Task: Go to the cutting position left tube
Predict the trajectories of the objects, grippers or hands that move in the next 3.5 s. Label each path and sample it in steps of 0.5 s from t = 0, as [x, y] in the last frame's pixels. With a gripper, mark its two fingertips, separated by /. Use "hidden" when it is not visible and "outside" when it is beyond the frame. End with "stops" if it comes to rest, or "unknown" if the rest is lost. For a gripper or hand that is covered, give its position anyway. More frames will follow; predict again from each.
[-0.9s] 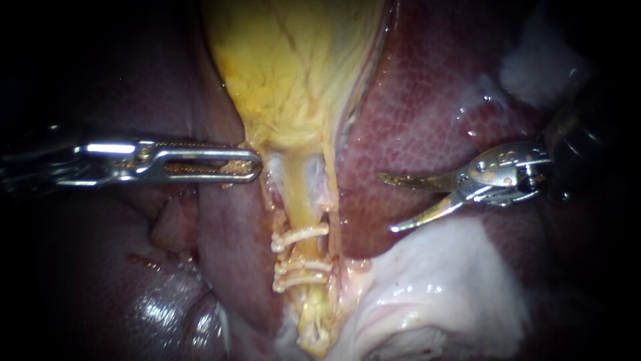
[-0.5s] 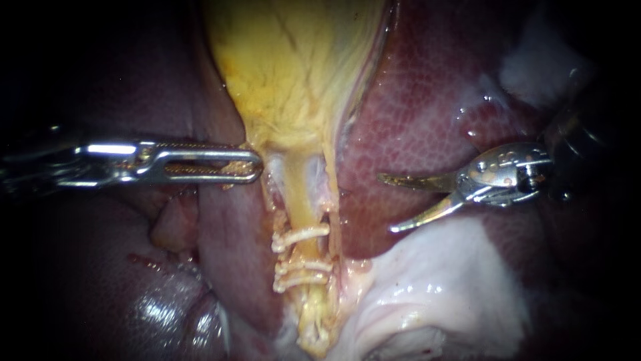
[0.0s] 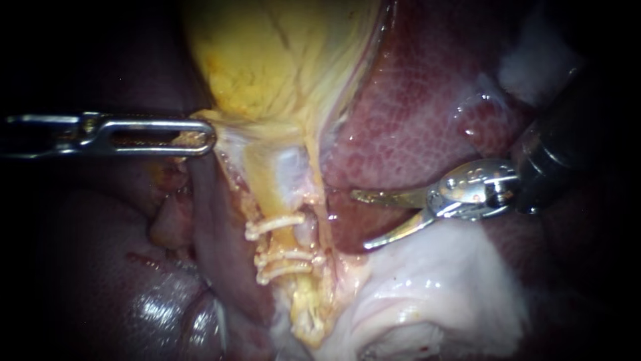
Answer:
left gripper: [214, 134]/[212, 141] [208, 136]/[206, 143] [208, 144]/[206, 151] [210, 144]/[208, 151] [214, 138]/[212, 145] [218, 133]/[216, 140] [225, 128]/[223, 135] [229, 125]/[227, 132]
right gripper: [352, 194]/[365, 246] [307, 223]/[311, 270] [299, 228]/[294, 269] [291, 233]/[281, 271] [282, 238]/[271, 276] [274, 243]/[260, 280] [266, 245]/[249, 278] [260, 246]/[242, 277]

